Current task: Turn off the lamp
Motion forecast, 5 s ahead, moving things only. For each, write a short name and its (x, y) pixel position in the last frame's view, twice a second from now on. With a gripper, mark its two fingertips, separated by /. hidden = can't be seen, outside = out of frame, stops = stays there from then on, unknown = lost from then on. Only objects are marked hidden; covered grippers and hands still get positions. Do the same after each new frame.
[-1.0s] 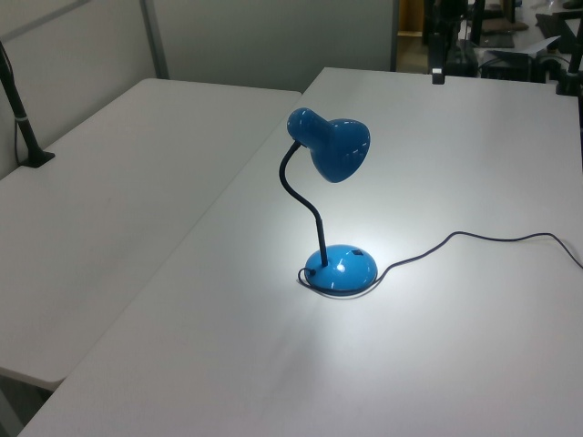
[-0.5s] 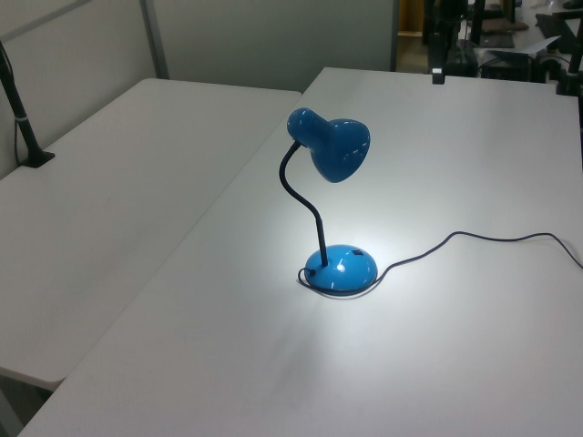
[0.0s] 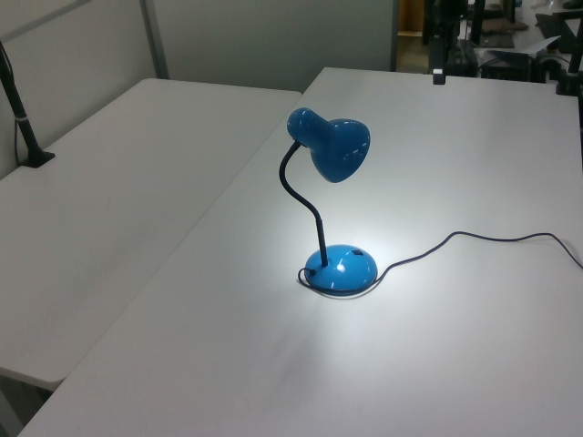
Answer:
gripper: (450, 63)/(440, 83) (445, 77)/(445, 78) (444, 79)/(444, 79) (422, 121)/(422, 121) (399, 175)/(399, 175) (377, 210)/(377, 210) (374, 231)/(374, 231) (364, 242)/(364, 242) (360, 249)/(360, 249) (364, 249)/(365, 249) (398, 216)/(398, 217)

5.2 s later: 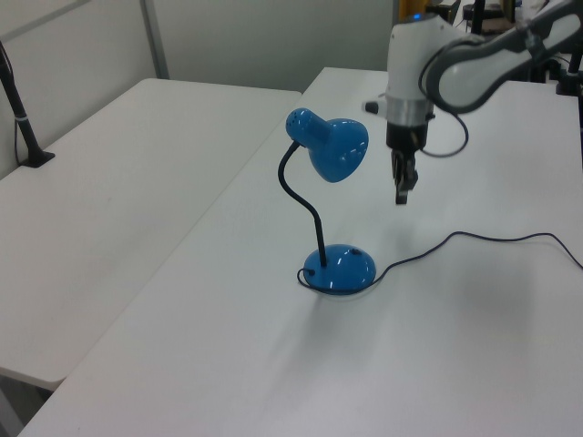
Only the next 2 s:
gripper: (401, 203)/(402, 203) (422, 141)/(422, 141) (425, 96)/(425, 97) (426, 64)/(421, 73) (440, 56)/(429, 75)

